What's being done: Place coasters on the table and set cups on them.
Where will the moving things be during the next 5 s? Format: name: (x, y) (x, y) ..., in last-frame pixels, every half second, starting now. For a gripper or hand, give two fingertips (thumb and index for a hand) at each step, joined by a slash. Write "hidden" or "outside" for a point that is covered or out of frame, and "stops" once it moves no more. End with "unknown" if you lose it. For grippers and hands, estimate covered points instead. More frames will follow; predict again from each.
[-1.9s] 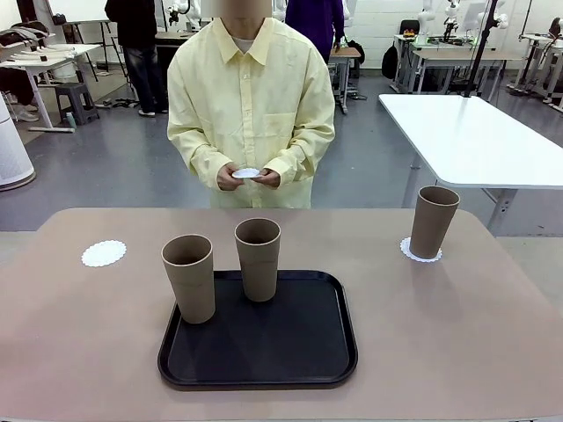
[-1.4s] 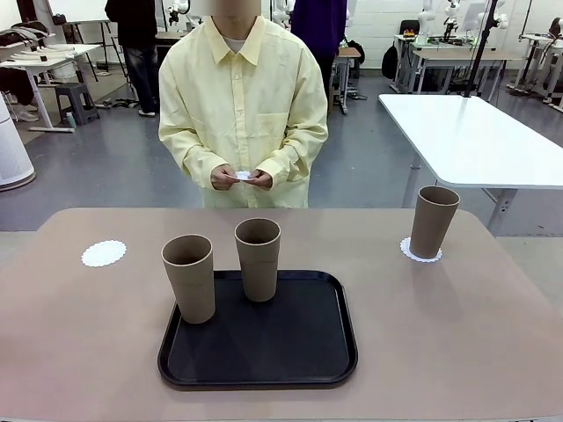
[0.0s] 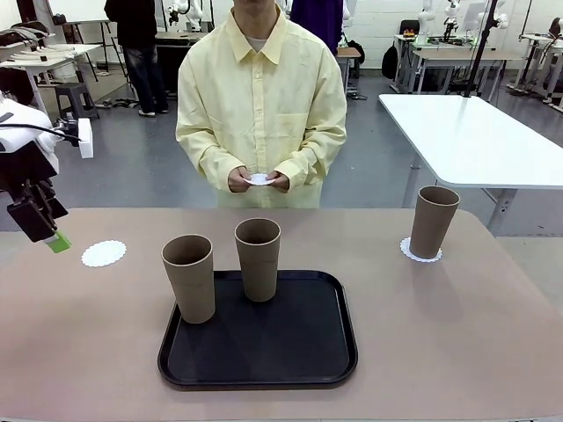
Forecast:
robot's left gripper: (63, 248)/(62, 217) (63, 246)/(61, 215) (66, 243)/(67, 212) (79, 234)/(92, 199) (110, 248)/(124, 214) (123, 253)/(136, 220) (116, 255)/(131, 222) (109, 271)/(127, 238) (113, 300)/(134, 266) (136, 297)/(153, 264) (143, 293)/(159, 261)

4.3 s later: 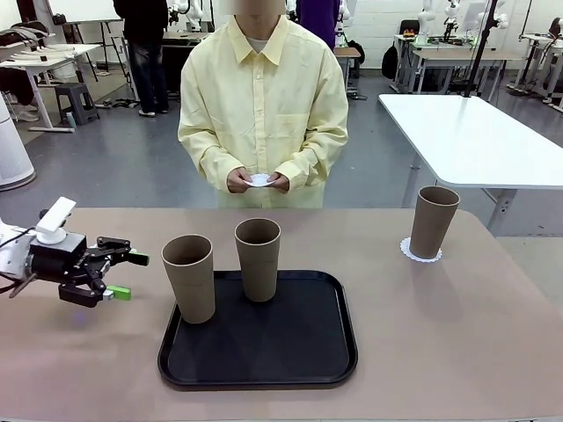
robot's left gripper: (128, 296)/(146, 262) (143, 295)/(159, 263) (144, 294)/(159, 262) (145, 295)/(161, 263) (152, 294)/(168, 262) (160, 295)/(176, 265) (171, 302)/(187, 272) (173, 305)/(191, 274) (181, 309)/(200, 278) (190, 316)/(209, 284) (210, 307)/(211, 306)

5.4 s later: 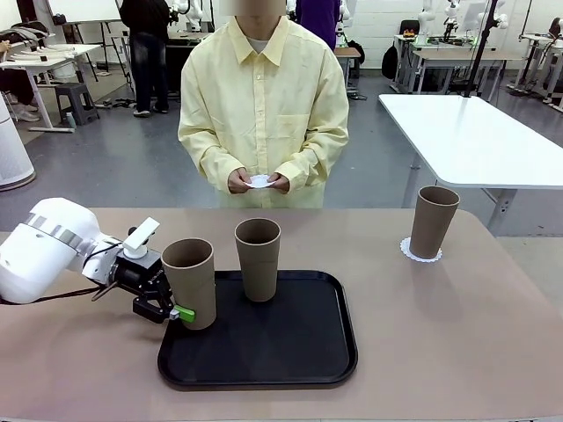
brown cup: (190, 282) (174, 254) (157, 226) (144, 208) (116, 192) (76, 178) (66, 174) (66, 173) (70, 185) (75, 200) (81, 211)
robot's left gripper: (197, 318)/(215, 292) (181, 285)/(198, 254) (163, 255)/(179, 225) (164, 256)/(180, 226) (132, 226)/(144, 201) (90, 209)/(100, 190) (83, 202)/(92, 184) (83, 204)/(92, 186) (87, 212)/(95, 194) (88, 226)/(95, 210) (94, 238)/(102, 221)

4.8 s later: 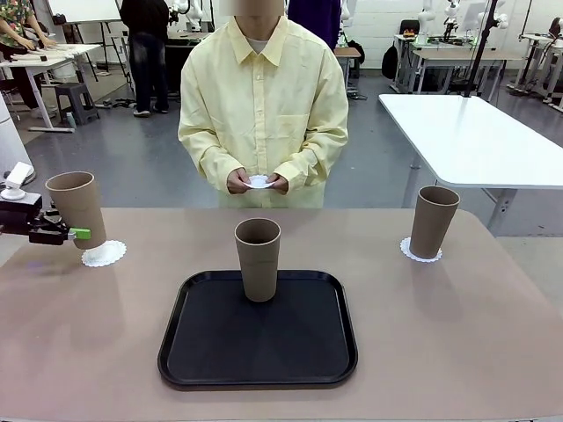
brown cup: (78, 209) (84, 213) (89, 217) (91, 222) stops
robot's left gripper: (90, 234)/(97, 217) (99, 241)/(107, 224) (100, 242)/(108, 225) (101, 247)/(109, 230) (101, 247)/(109, 230) (99, 249)/(108, 232) (96, 253)/(107, 233) (93, 254)/(105, 234) (83, 255)/(96, 233) (71, 257)/(85, 235) (37, 238)/(45, 213)

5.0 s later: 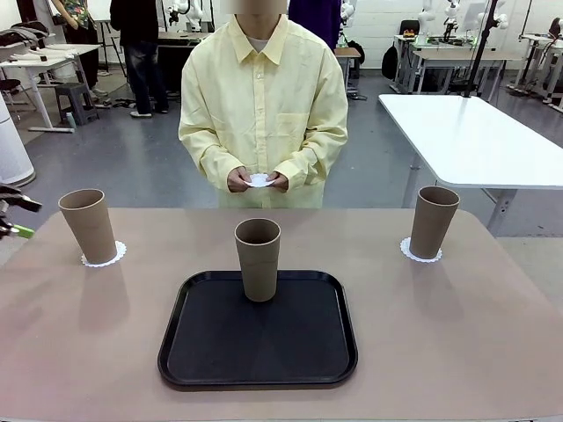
robot's left gripper: (37, 238)/(45, 213) (13, 215)/(16, 186) (38, 206)/(31, 174) (34, 225)/(30, 189) (33, 226)/(30, 191) (34, 226)/(30, 191) (33, 226)/(30, 191) (50, 219)/(21, 203) (56, 229)/(16, 223) (54, 221)/(40, 233) outside

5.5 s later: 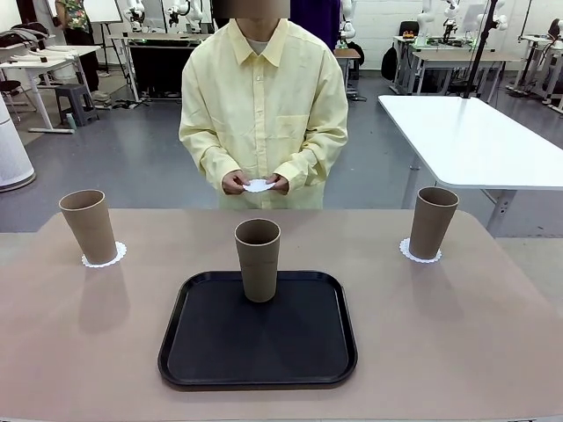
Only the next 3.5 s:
white paper coaster: (258, 186) (260, 184) (249, 189) (253, 213) (262, 242) stops
hand on the left: (249, 184)/(248, 189) (249, 183)/(250, 189) (236, 188)/(239, 193) (240, 210)/(239, 215) (249, 236)/(243, 241) (260, 187)/(263, 195) (262, 178)/(266, 188) (264, 183)/(269, 192)
hand on the right: (267, 182)/(267, 188) (266, 181)/(267, 187) (261, 174)/(257, 181) (258, 171)/(253, 178) (257, 170)/(252, 177) (251, 169)/(247, 177) (249, 170)/(245, 179) (253, 175)/(248, 184)

